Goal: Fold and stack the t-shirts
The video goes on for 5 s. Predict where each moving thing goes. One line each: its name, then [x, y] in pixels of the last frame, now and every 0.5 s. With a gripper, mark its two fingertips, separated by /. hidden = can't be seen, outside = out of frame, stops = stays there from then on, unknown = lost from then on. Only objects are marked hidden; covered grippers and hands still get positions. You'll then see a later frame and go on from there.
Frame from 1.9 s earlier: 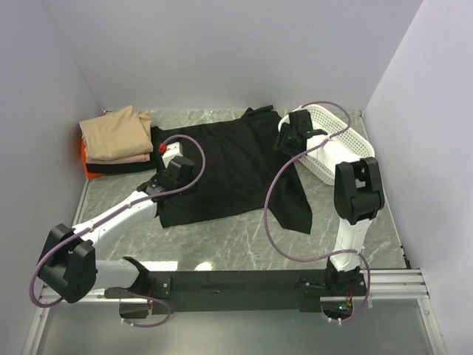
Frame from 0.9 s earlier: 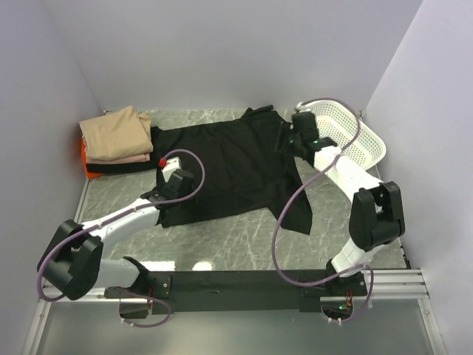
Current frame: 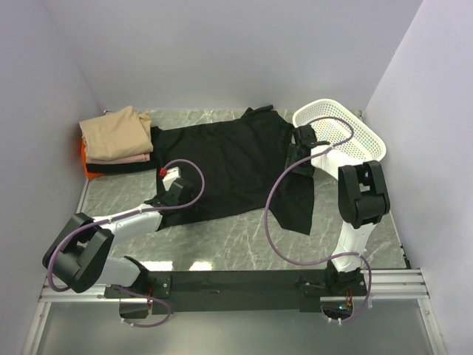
robot's left gripper: [186, 208]/[194, 205] [182, 208]/[190, 205] [162, 221]/[169, 214] [161, 233]/[168, 224] [160, 233]/[165, 225] [162, 227]/[162, 226] [149, 213]/[149, 213] [149, 209]/[149, 209] stops
robot's right gripper: [289, 172]/[302, 175] [299, 162]/[313, 165] [294, 170]/[308, 174] [288, 171]/[303, 175] [288, 171]/[302, 174] [290, 178]/[305, 181] [294, 199]/[309, 204] [284, 220]/[297, 224] [288, 233]/[301, 237] [292, 237]/[298, 239] [294, 237]/[296, 237]

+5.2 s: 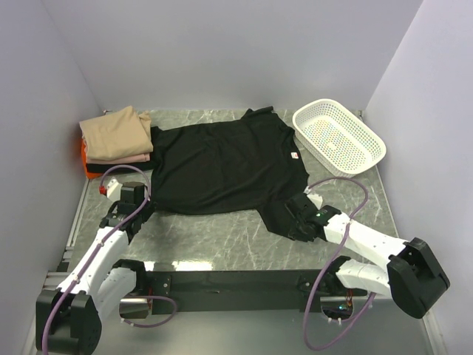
robot's left gripper: [150, 206]/[150, 206] [149, 207]/[149, 207] [154, 208]/[154, 208] [157, 211]/[157, 211] [158, 190]/[158, 190] [157, 170]/[157, 170] [152, 168]/[152, 168] [154, 172]/[154, 172] [163, 155]/[170, 150] [214, 177]/[221, 174] [233, 179]/[240, 178]
robot's right gripper: [294, 236]/[294, 236] [300, 220]/[300, 220] [307, 227]/[307, 227] [307, 227]/[307, 227] [306, 184]/[306, 184] [296, 156]/[296, 156] [293, 141]/[293, 141] [287, 140]/[287, 140] [278, 136]/[292, 138] [267, 162]/[276, 164] [265, 166]/[272, 167]

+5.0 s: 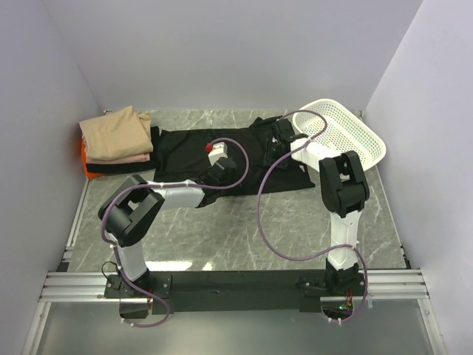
black t-shirt: [231, 160] [231, 160] [231, 160] [231, 160] [232, 160] [234, 166] [236, 173] [233, 189] [231, 199] [232, 200] [235, 202]
robot's left gripper: [232, 179]/[240, 177] [235, 185]/[242, 184] [235, 186]/[242, 184] [229, 184]/[236, 182] [200, 187]/[207, 184] [199, 189]/[206, 186] [201, 200]/[207, 197] [200, 219]/[206, 215] [193, 235]/[201, 231] [199, 225]/[207, 222] [192, 216]/[200, 212]
robot's right gripper: [265, 167]/[272, 168] [267, 160]/[267, 160] [256, 151]/[261, 151] [265, 155]/[275, 156] [276, 176]/[285, 178] [276, 185]/[286, 187] [277, 204]/[287, 206] [281, 223]/[293, 226] [284, 220]/[297, 224] [276, 205]/[288, 209] [281, 208]/[292, 212]

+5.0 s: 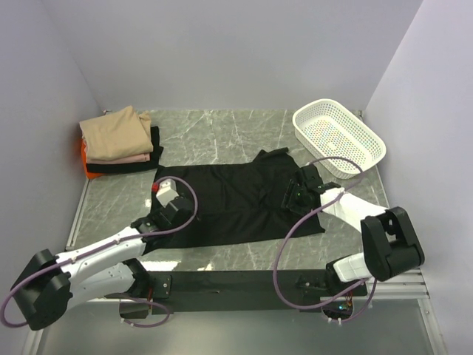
robot's left gripper: [191, 215]/[199, 211] [171, 202]/[178, 197] [165, 168]/[170, 165] [166, 164]/[171, 161] [168, 166]/[173, 163] [169, 165]/[169, 165] [164, 166]/[164, 166] stops
robot's right gripper: [282, 209]/[294, 213] [293, 223]/[306, 228] [285, 213]/[297, 217] [282, 211]/[294, 215] [282, 211]/[293, 215] [283, 204]/[295, 207] [280, 155]/[293, 158] [281, 154]/[293, 156] [287, 155]/[296, 157] [285, 157]/[285, 157] [284, 169]/[284, 169]

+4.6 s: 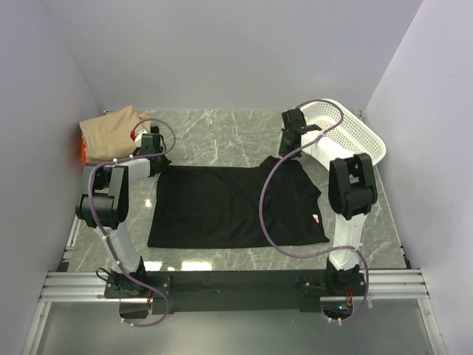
black t-shirt: [239, 205] [238, 205] [237, 208] [237, 212] [237, 216] stops
robot's left gripper: [164, 165]/[164, 165] [164, 167]/[164, 167] [163, 165]/[163, 165] [158, 174]/[158, 174] [156, 186]/[156, 186] [154, 197]/[154, 197] [147, 196]/[151, 191] [179, 190]/[184, 187] [181, 195]/[186, 192] stops
robot's right gripper: [284, 157]/[284, 157] [285, 172]/[285, 172] [293, 172]/[293, 172] [298, 183]/[298, 183] [303, 193]/[303, 193] [302, 203]/[303, 203] [291, 203]/[303, 203] [271, 198]/[281, 198] [267, 198]/[276, 198] [270, 197]/[278, 197] [276, 199]/[278, 199]

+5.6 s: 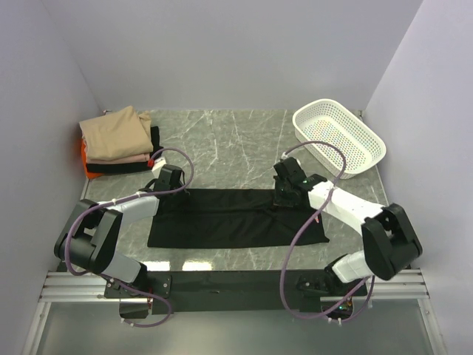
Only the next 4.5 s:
robot's left gripper: [181, 195]/[186, 192] [181, 195]/[186, 192] [181, 194]/[186, 192] [181, 194]/[186, 192] [181, 194]/[186, 192] [181, 194]/[186, 191] [199, 184]/[204, 182] [205, 180]/[209, 178] [199, 186]/[204, 184] [207, 199]/[211, 197]
robot's right gripper: [276, 203]/[276, 203] [272, 219]/[272, 219] [264, 226]/[274, 225] [276, 204]/[286, 205] [279, 217]/[287, 218] [277, 229]/[286, 229] [298, 197]/[307, 201] [315, 194]/[322, 198] [314, 191]/[320, 194] [317, 194]/[317, 194]

